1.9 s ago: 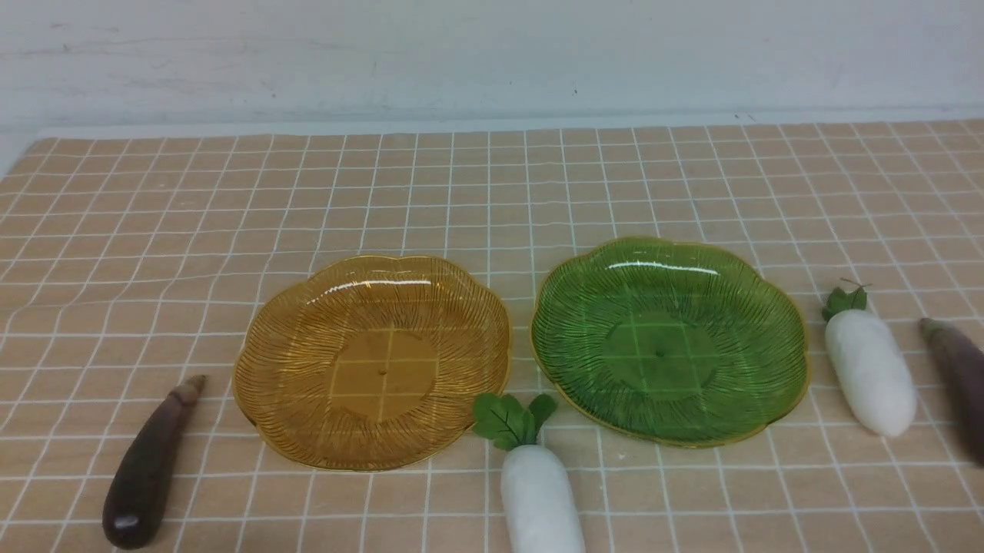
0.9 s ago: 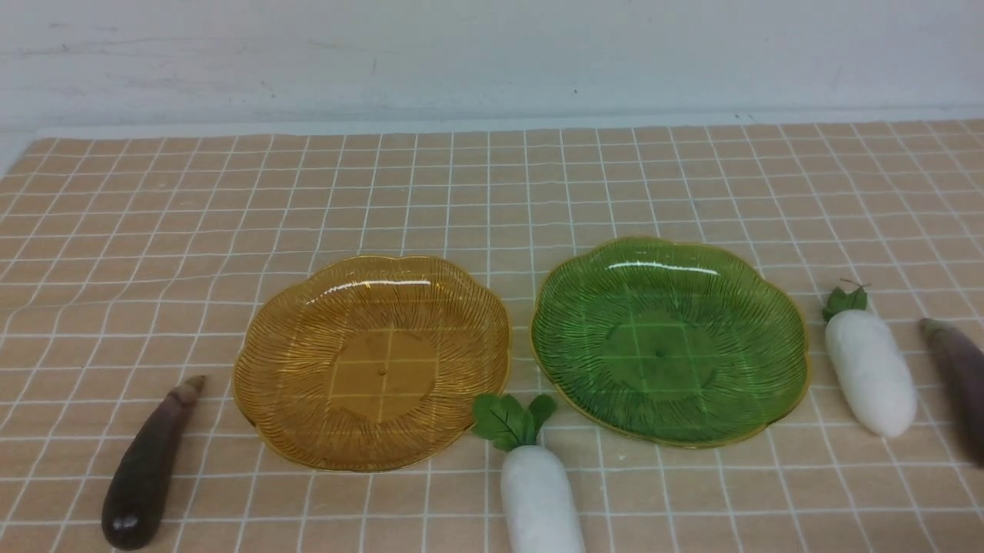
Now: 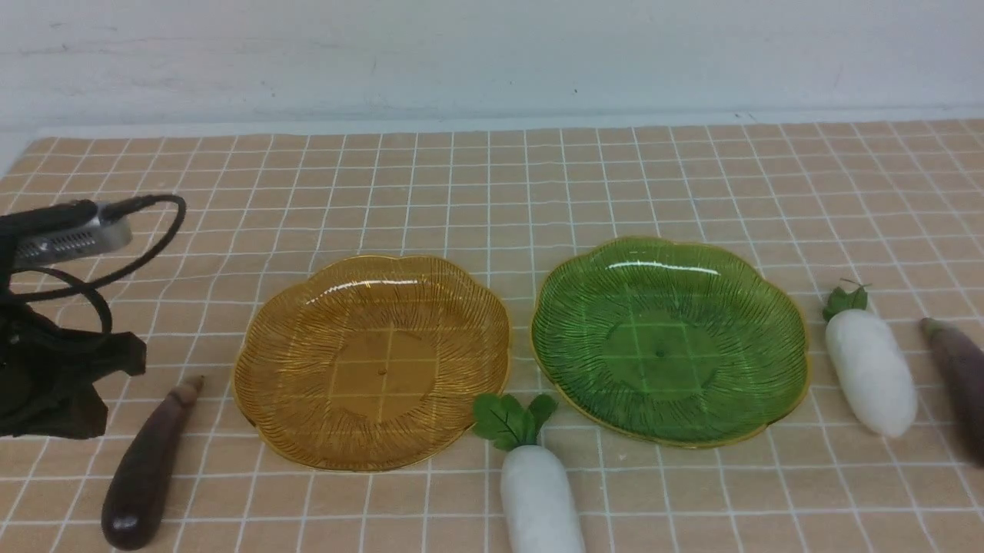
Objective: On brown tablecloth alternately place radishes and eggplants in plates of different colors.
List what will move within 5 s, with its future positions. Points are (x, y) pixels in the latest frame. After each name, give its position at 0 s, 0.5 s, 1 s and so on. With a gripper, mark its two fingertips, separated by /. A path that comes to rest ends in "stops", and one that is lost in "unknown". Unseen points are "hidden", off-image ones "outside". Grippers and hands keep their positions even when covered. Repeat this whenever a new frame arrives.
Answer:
dark purple eggplant: (148, 467) (145, 465) (143, 463) (208, 363) (296, 340) (311, 348) (309, 356) (309, 356) hidden hidden hidden
purple eggplant: (966, 389) (966, 389) (966, 389) (966, 389) hidden hidden (463, 297) (420, 361) hidden hidden hidden
white radish with green leaves: (535, 488) (535, 488) (535, 488) (535, 488) (535, 488) (535, 488) (535, 488) (535, 488) (548, 490) (561, 490) (559, 492)
robot's left gripper: (90, 416)/(93, 416) (113, 453)/(165, 453) (138, 482)/(182, 482) (192, 342)/(223, 347) (318, 346)/(348, 353) (255, 318)/(294, 324) (250, 363)/(250, 363) (508, 516)/(537, 525) (526, 512)/(621, 521) (545, 542)/(636, 545) outside
robot's right gripper: outside outside outside (971, 391)/outside outside (515, 278)/(556, 280) (401, 305)/(461, 309) (838, 165)/(840, 165) (902, 229)/(902, 229) (888, 228)/(889, 228) (898, 229)/(898, 229)

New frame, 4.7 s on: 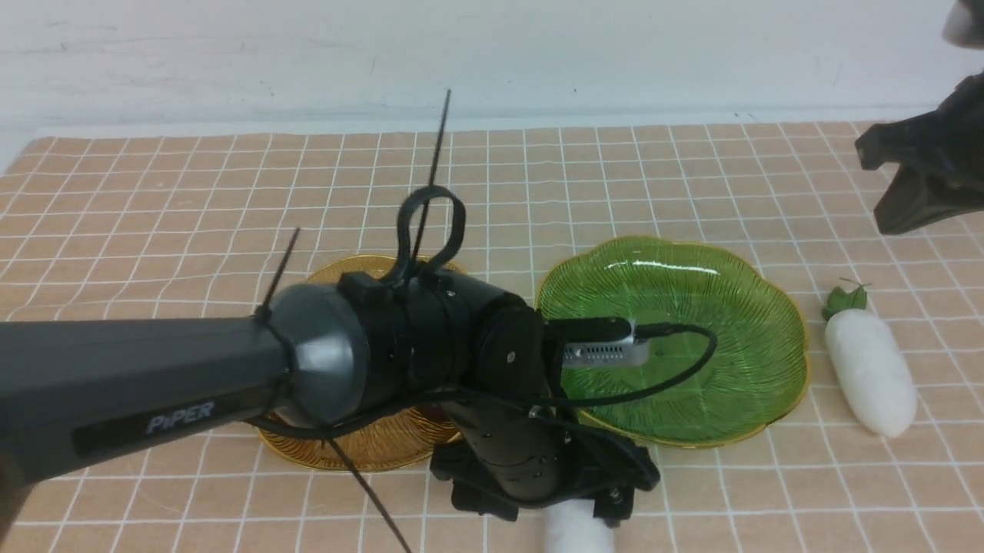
white radish with green leaves: (566, 490) (555, 493) (580, 452) (623, 301) (621, 316) (619, 331) (618, 339) stops
white radish with green leaves: (869, 364) (869, 364) (869, 364) (869, 364) (817, 339) (766, 313) (724, 306) (697, 326) stops
robot's left gripper: (553, 544)/(632, 546) outside (630, 344)/(685, 350) (613, 336)/(669, 340) (575, 279)/(605, 283) (430, 150)/(430, 150) (168, 319)/(168, 319) (180, 426)/(180, 426) (120, 451)/(120, 451) (73, 433)/(73, 433) (61, 420)/(61, 420)
robot's right gripper: (887, 228)/(887, 228) (938, 231)/(938, 231) (882, 314)/(940, 314) (842, 379)/(907, 380) (730, 258)/(786, 266) (715, 251)/(787, 258) outside outside outside outside outside

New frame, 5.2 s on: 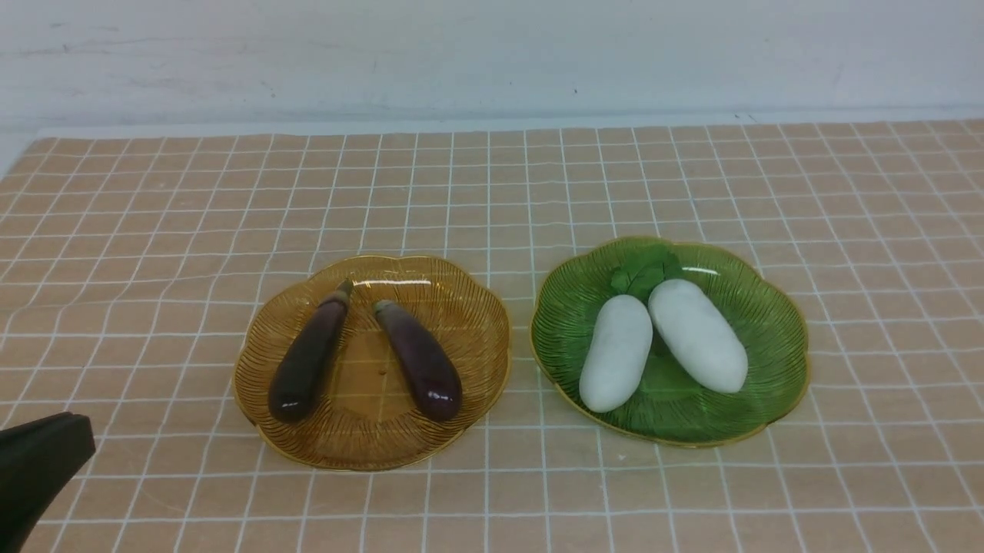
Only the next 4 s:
robot's left gripper: (28, 416)/(28, 416) (30, 551)/(30, 551) outside stops

